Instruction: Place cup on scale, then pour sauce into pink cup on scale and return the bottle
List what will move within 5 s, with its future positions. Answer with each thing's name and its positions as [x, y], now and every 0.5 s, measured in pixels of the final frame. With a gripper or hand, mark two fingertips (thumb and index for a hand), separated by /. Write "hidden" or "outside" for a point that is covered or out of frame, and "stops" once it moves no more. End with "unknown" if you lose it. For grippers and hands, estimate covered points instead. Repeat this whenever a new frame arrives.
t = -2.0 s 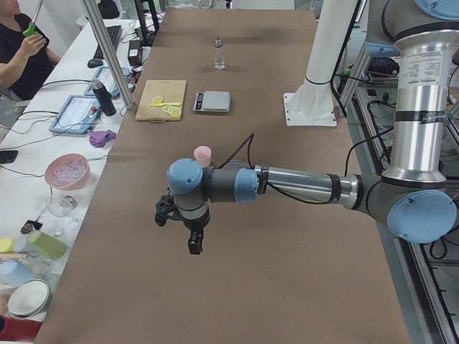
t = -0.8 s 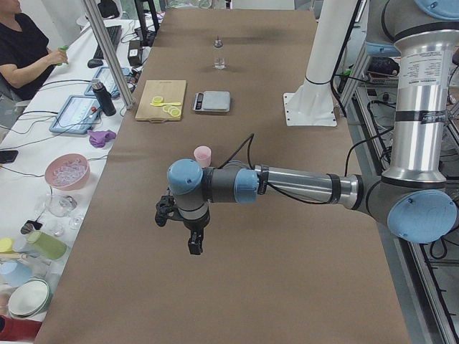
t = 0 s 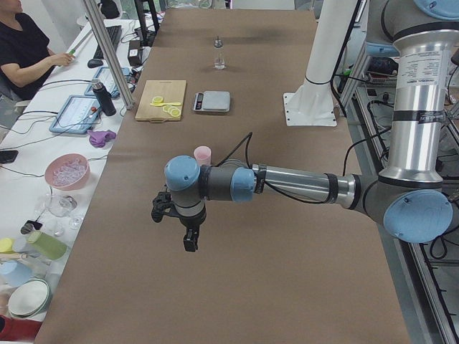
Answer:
pink cup: [203, 156] [203, 156] [203, 156] [203, 156] [203, 156] [203, 156] [203, 157] [203, 157] [203, 154] [202, 146] [198, 113]
hand on the left: [70, 55]/[75, 57] [79, 59]/[84, 58] [89, 63]/[94, 59] [95, 64]/[100, 60] stops
hand on the right: outside outside outside outside outside outside outside outside [84, 36]/[90, 36] [109, 34]/[115, 32] [109, 34]/[115, 32]
robot's left gripper: [195, 248]/[201, 223] [190, 246]/[197, 221] [182, 241]/[191, 216] [186, 244]/[194, 220] [184, 219]/[188, 195] [199, 167]/[197, 148] [202, 162]/[201, 146] [203, 167]/[203, 151] [204, 167]/[204, 157] [203, 155]/[203, 155] [199, 124]/[199, 124]

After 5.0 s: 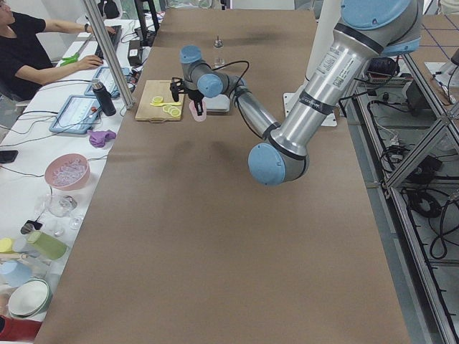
pink cup: [198, 110] [208, 94] [211, 90] [212, 90] [214, 92] [214, 92] [214, 92] hidden hidden hidden hidden
hand on the right: [109, 34]/[115, 32] [72, 41]/[76, 40] outside outside outside outside outside outside outside outside outside
robot's left gripper: [200, 122]/[200, 121] [212, 98]/[212, 97] [214, 93]/[213, 93] [218, 96]/[217, 96] [217, 96]/[217, 96] [218, 98]/[216, 95] [218, 97]/[214, 86] [221, 108]/[217, 95] [218, 110]/[214, 97] [216, 112]/[212, 99] [216, 117]/[212, 103]
robot's right gripper: [225, 10]/[227, 6] [225, 10]/[227, 7] [225, 10]/[227, 7] [225, 10]/[227, 7] [225, 10]/[226, 7] [225, 10]/[226, 7] [224, 9]/[225, 5] [225, 7]/[223, 3] [222, 9]/[218, 5] [219, 9]/[214, 4] [227, 24]/[223, 18]

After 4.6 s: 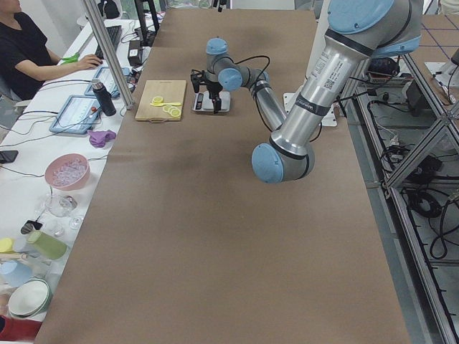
robot's right gripper: [220, 12]/[216, 7] [228, 25]/[225, 20] [235, 29]/[230, 24] [236, 39]/[231, 33] [235, 46]/[229, 39] [231, 50]/[226, 43] [228, 54]/[223, 47] [226, 56]/[221, 49] [224, 60]/[219, 53] stops

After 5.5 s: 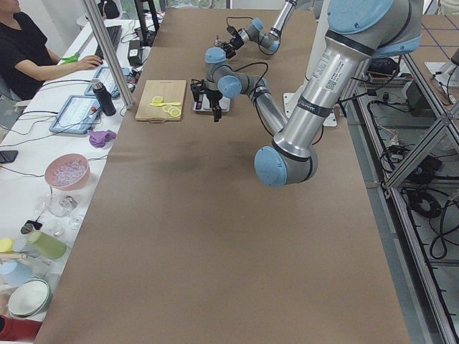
clear glass sauce bottle: [219, 54] [215, 50] [212, 46] [211, 49] [212, 58] [214, 60] [213, 60] [212, 59] [209, 59] stops
robot's left gripper: [216, 122]/[212, 109] [216, 122]/[212, 109] [215, 122]/[211, 109] [209, 126]/[208, 113] [204, 136]/[203, 122] [202, 144]/[203, 130] [202, 145]/[203, 131] [202, 146]/[203, 132] [201, 148]/[202, 134] stops
robot's right gripper: [220, 60]/[217, 56] [217, 55]/[213, 51] [212, 50]/[209, 43] [209, 53]/[205, 44] [211, 63]/[206, 53] [213, 64]/[209, 53] [214, 63]/[209, 54] [211, 62]/[206, 53] stops

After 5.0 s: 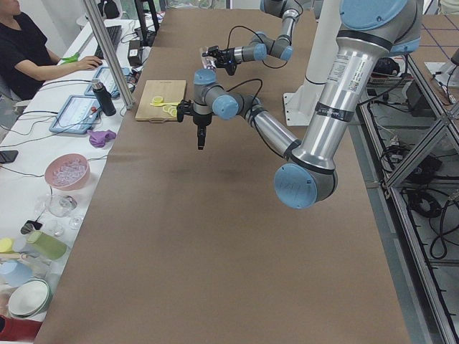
clear glass sauce bottle: [208, 59] [210, 63] [211, 63] [211, 56] [211, 49] stops
robot's right gripper: [207, 62]/[202, 55] [209, 66]/[204, 57] [210, 69]/[206, 59] [211, 61]/[207, 51] [212, 55]/[209, 48] stops

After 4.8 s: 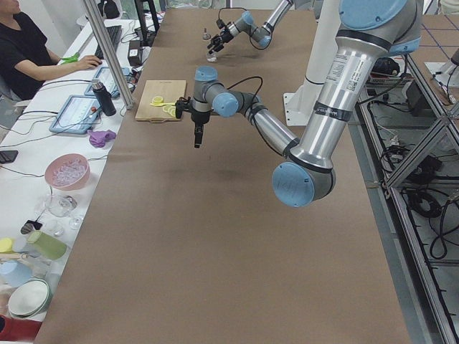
hand on the left: [97, 66]/[103, 62] [97, 66]/[103, 62] [97, 66]/[103, 62] [97, 66]/[103, 62] [97, 66]/[103, 62] [97, 66]/[103, 62] [97, 66]/[103, 62] [97, 66]/[103, 62] [97, 66]/[103, 62] [93, 65]/[99, 62] [81, 61]/[86, 61]
robot's left gripper: [197, 148]/[198, 135] [197, 148]/[198, 135] [197, 148]/[198, 135] [197, 148]/[198, 135] [197, 148]/[198, 135] [197, 149]/[198, 136] [197, 149]/[198, 136] [197, 148]/[198, 135] [197, 150]/[198, 137] [196, 152]/[197, 138] [182, 175]/[186, 158]
robot's right gripper: [210, 53]/[208, 48] [210, 53]/[208, 48] [212, 52]/[209, 46] [216, 48]/[214, 41] [225, 40]/[222, 35] [232, 29]/[228, 25] [221, 12]/[218, 9] [212, 5]/[212, 2] [210, 9]/[215, 4] stops

